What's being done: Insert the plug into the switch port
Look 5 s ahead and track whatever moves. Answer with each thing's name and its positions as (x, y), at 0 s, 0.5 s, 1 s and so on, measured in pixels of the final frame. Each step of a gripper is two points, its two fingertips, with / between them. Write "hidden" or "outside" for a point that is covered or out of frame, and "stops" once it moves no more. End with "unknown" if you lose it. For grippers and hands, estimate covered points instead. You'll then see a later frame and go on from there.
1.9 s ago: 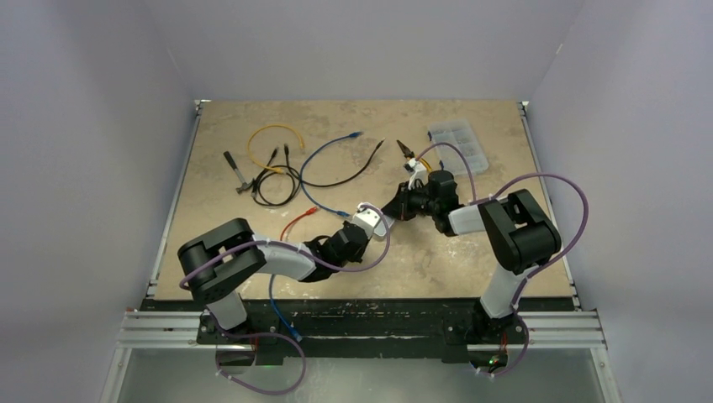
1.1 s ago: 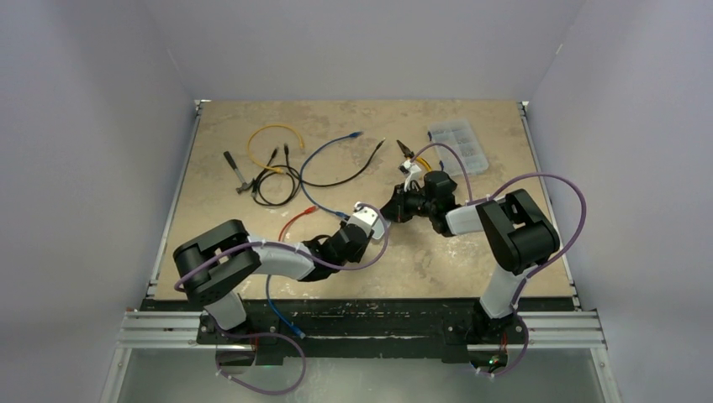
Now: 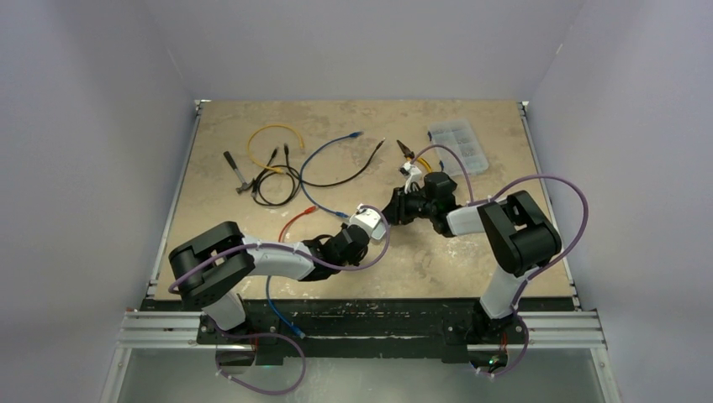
white network switch: (373, 225) (373, 225) (373, 225) (371, 223) (365, 218) (358, 214) (355, 212) (356, 220) (356, 229) (356, 235) (356, 235)
red ethernet cable: (312, 235) (312, 235) (311, 235) (309, 233) (306, 230) (302, 228) (301, 227) (297, 230) (293, 234) stops
long blue ethernet cable: (299, 274) (299, 274) (298, 274) (297, 272) (295, 270) (293, 268) (293, 268) (289, 271) (285, 273) stops
robot's left gripper: (357, 243)/(358, 243) (358, 243)/(358, 244) (357, 243)/(358, 243) (354, 241)/(355, 241) (352, 233)/(353, 233) (349, 231)/(350, 231) (349, 228)/(350, 228) (334, 236)/(335, 237) (343, 242)/(344, 243) (336, 237)/(344, 243) (329, 247)/(335, 252)
robot's right gripper: (377, 217)/(381, 215) (374, 211)/(380, 210) (372, 213)/(374, 212) (370, 213)/(372, 212) (363, 207)/(364, 206) (361, 205)/(362, 204) (359, 203)/(360, 202) (358, 217)/(359, 216) (360, 232)/(365, 229) stops

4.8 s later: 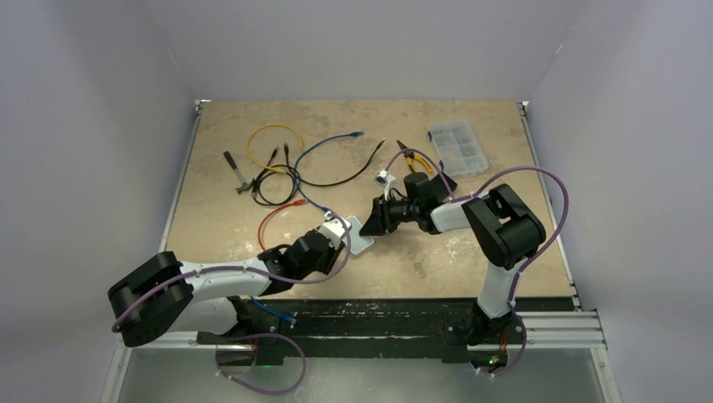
white network switch: (356, 235) (356, 234) (356, 233) (356, 231) (356, 230) (355, 229) (355, 225) (351, 222) stops
long blue ethernet cable: (282, 275) (281, 275) (281, 275) (281, 274) (281, 274) (282, 274) (283, 272) (282, 271) (282, 267) (284, 258) (287, 257)
robot's left gripper: (331, 247)/(338, 252) (333, 247)/(338, 250) (339, 249)/(340, 250) (339, 248)/(340, 249) (341, 246)/(343, 247) (343, 244)/(345, 245) (345, 239)/(346, 240) (340, 232)/(341, 233) (336, 236)/(338, 237) (340, 227)/(341, 227) (344, 223)/(345, 224)
robot's right gripper: (359, 233)/(364, 230) (359, 233)/(364, 230) (356, 229)/(361, 225) (356, 227)/(359, 225) (356, 227)/(358, 224) (355, 226)/(358, 223) (353, 223)/(356, 220) (350, 219)/(354, 216) (353, 224)/(357, 221) (357, 232)/(368, 223) (357, 240)/(373, 224)

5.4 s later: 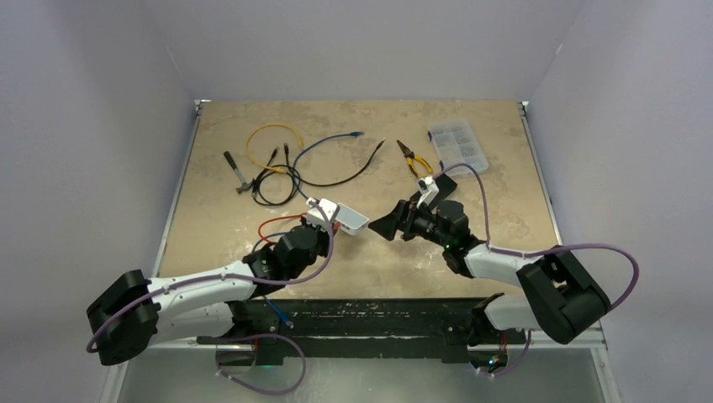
white network switch: (349, 218) (355, 217) (365, 223) (367, 223) (367, 223) (369, 224) (366, 225) (361, 225) (355, 225) (356, 218) (360, 214)
red ethernet cable: (292, 229) (296, 233) (306, 234) (307, 229) (308, 230) (309, 229) (309, 231) (306, 233) (305, 234) (307, 234) (310, 237)
robot's left gripper: (334, 226)/(335, 227) (340, 228)/(341, 229) (346, 233)/(348, 235) (342, 231)/(348, 239) (341, 232)/(349, 245) (347, 239)/(348, 240) (355, 248)/(355, 250) (347, 246)/(347, 247) (345, 243)/(345, 244) (349, 241)/(350, 242) (351, 234)/(353, 237)
robot's right gripper: (368, 224)/(385, 221) (357, 225)/(368, 227) (358, 226)/(363, 228) (361, 227)/(362, 228) (362, 227)/(362, 228) (363, 229)/(364, 229) (362, 234)/(363, 234) (354, 235)/(356, 234) (351, 232)/(353, 231) (347, 227)/(349, 226) (351, 220)/(353, 219)

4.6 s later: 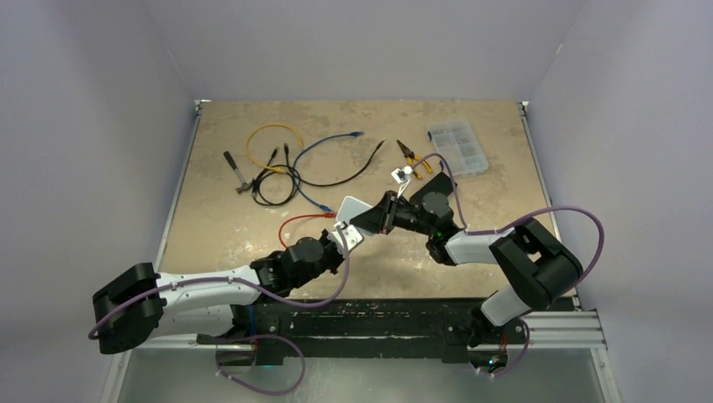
white network switch: (356, 216) (361, 214) (366, 222) (373, 222) (379, 222) (381, 220) (382, 219) (382, 219) (383, 218) (383, 216) (382, 210)
red ethernet cable: (308, 234) (311, 238) (317, 244) (323, 241) (327, 240) (329, 240) (330, 239) (330, 239) (331, 236) stops
long blue ethernet cable: (280, 266) (282, 266) (286, 270) (289, 270) (291, 269) (294, 266) (294, 265) (294, 264) (295, 263) stops
robot's left gripper: (352, 239)/(352, 240) (350, 233)/(354, 236) (351, 227)/(359, 236) (350, 227)/(363, 243) (353, 237)/(365, 253) (361, 236)/(369, 247) (363, 239)/(369, 248) (369, 237)/(373, 243) (372, 235)/(374, 238) (370, 230)/(372, 233) (373, 227)/(375, 229)
robot's right gripper: (349, 223)/(351, 222) (352, 219)/(354, 218) (355, 224)/(357, 224) (366, 223)/(368, 223) (372, 224)/(374, 223) (374, 221)/(376, 220) (375, 221)/(377, 220) (375, 221)/(377, 220) (376, 220)/(378, 219) (374, 219)/(376, 218) (372, 214)/(374, 213)

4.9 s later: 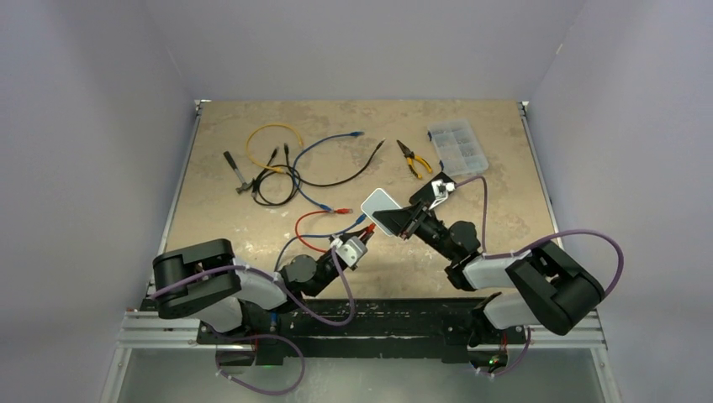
red ethernet cable: (329, 232) (329, 228) (329, 227) (329, 227) (332, 233) (335, 242) (335, 246) (331, 242) (328, 239) stops
robot's left gripper: (372, 227)/(374, 229) (371, 219)/(373, 221) (373, 222)/(375, 224) (373, 220)/(376, 222) (375, 220)/(377, 222) (353, 211)/(364, 222) (311, 208)/(333, 218) (290, 214)/(316, 222) (286, 214)/(313, 221) (279, 216)/(314, 221) (268, 214)/(302, 212)
robot's right gripper: (372, 214)/(374, 213) (373, 209)/(375, 207) (371, 208)/(373, 207) (370, 206)/(372, 205) (372, 206)/(374, 205) (372, 219)/(374, 219) (375, 218)/(378, 219) (366, 217)/(370, 218) (375, 199)/(397, 203) (380, 169)/(409, 164) (327, 204)/(345, 191)

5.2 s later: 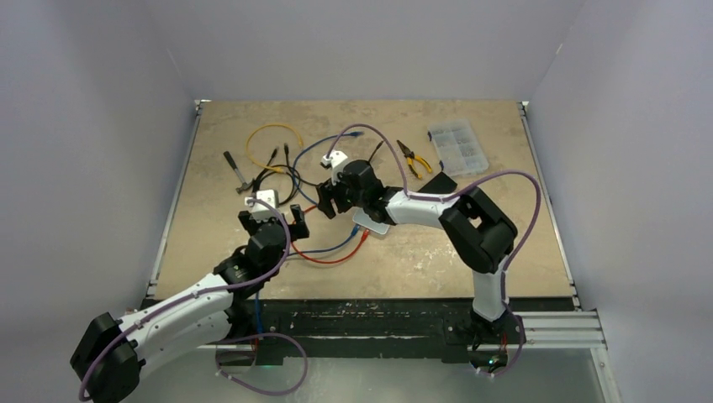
short blue ethernet cable: (314, 168) (314, 168) (321, 147) (335, 108) (328, 159) (326, 169) (320, 179) (314, 185) (307, 192) (300, 199) (296, 203)
black cable: (330, 175) (330, 175) (332, 161) (341, 121) stops
robot's left gripper: (268, 215)/(301, 211) (266, 215)/(299, 210) (262, 215)/(295, 209) (261, 217)/(294, 212) (267, 214)/(301, 212) (296, 202)/(326, 208) (305, 194)/(336, 202) (312, 197)/(339, 216) (322, 210)/(332, 236) (328, 206)/(333, 227) (339, 228)/(339, 229)
robot's right gripper: (320, 206)/(336, 193) (323, 215)/(330, 209) (335, 192)/(336, 191) (345, 123)/(346, 123) (346, 192)/(347, 191) (354, 201)/(354, 200) (353, 211)/(353, 210) (349, 218)/(349, 217) (347, 222)/(347, 220) (345, 226)/(345, 224) (344, 229)/(344, 228)

